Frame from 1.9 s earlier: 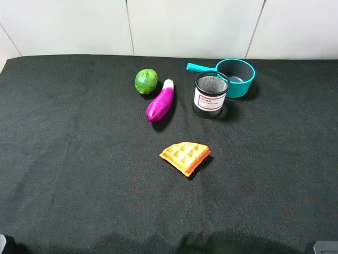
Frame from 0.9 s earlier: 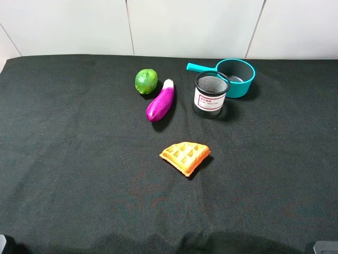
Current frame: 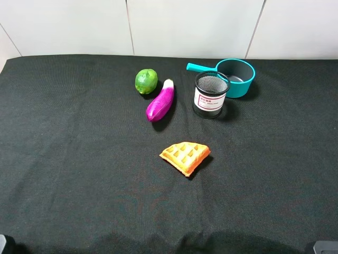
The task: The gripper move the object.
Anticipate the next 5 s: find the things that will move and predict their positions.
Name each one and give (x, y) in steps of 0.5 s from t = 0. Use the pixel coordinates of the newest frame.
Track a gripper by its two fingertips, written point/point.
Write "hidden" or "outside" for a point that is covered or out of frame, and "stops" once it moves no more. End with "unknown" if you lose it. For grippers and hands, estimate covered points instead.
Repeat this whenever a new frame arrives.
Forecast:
black robot gripper: outside outside outside (318, 86)/(337, 93) (299, 78)/(334, 83) (275, 62)/(322, 64) (265, 52)/(308, 50) (256, 57)/(295, 53) (249, 60)/(284, 56) (245, 69)/(278, 65) (242, 79)/(273, 74)

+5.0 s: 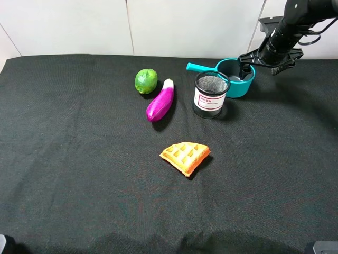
teal plastic saucepan: (230, 77) (230, 77) (230, 77) (231, 77) (232, 78) (236, 80) (236, 80) (237, 75) (240, 66) (247, 53) (256, 38)
black robot gripper: (241, 79)/(273, 75) (239, 85)/(269, 81) (239, 85)/(269, 80) (240, 85)/(267, 81) (246, 84)/(261, 82) (251, 83)/(254, 82) (250, 82)/(254, 82) (251, 76)/(255, 76) (255, 68)/(259, 67) (264, 54)/(268, 54) (274, 39)/(278, 39)

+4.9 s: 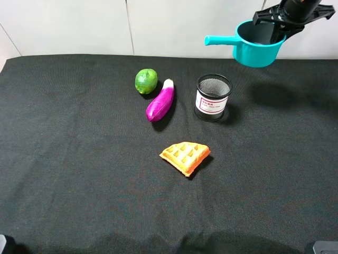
teal plastic saucepan: (253, 43) (264, 25) (270, 14) (255, 17) (231, 21) (195, 31) (162, 44) (133, 63) (119, 85) (116, 101) (116, 115)
black robot gripper: (271, 43)/(275, 43) (282, 26)/(287, 26) (288, 16)/(293, 15) (272, 19)/(277, 18) (247, 22)/(252, 21) (213, 31)/(218, 29) (183, 42)/(188, 40) (156, 57)/(161, 55) (143, 75)/(147, 72) (137, 89)/(141, 86) (135, 102)/(139, 99)

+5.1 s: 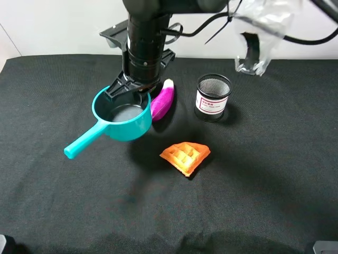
teal plastic saucepan: (116, 117) (119, 129) (118, 134) (118, 138) (118, 139) (119, 140) (122, 143) stops
black robot gripper: (135, 104)/(139, 101) (136, 117)/(139, 114) (135, 123)/(138, 120) (134, 126)/(137, 123) (135, 127)/(138, 124) (135, 128)/(138, 125) (134, 130)/(140, 124) (127, 134)/(150, 115) (126, 135)/(153, 113) (121, 123)/(150, 100) (119, 107)/(152, 83)

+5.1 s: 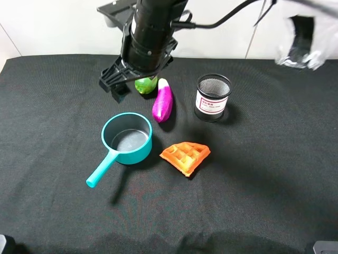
black robot gripper: (118, 103)/(152, 78) (125, 89)/(160, 64) (177, 52)/(213, 38) (251, 21)/(295, 14) outside outside outside outside outside outside outside

